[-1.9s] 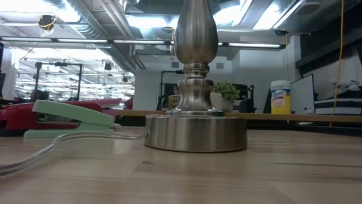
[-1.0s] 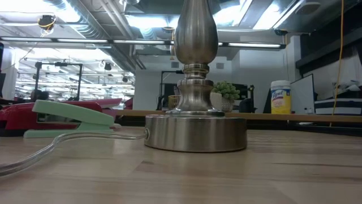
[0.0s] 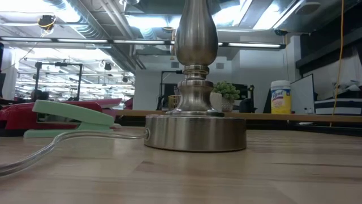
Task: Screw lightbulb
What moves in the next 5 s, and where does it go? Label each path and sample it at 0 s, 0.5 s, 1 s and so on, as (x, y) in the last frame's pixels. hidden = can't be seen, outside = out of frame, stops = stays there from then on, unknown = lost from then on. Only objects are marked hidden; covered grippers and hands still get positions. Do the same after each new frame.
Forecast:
brushed metal table lamp: (196, 84) (196, 84) (196, 84) (196, 84) (196, 84) (195, 84) (192, 84) (193, 82) (203, 83) (185, 82) (185, 83)

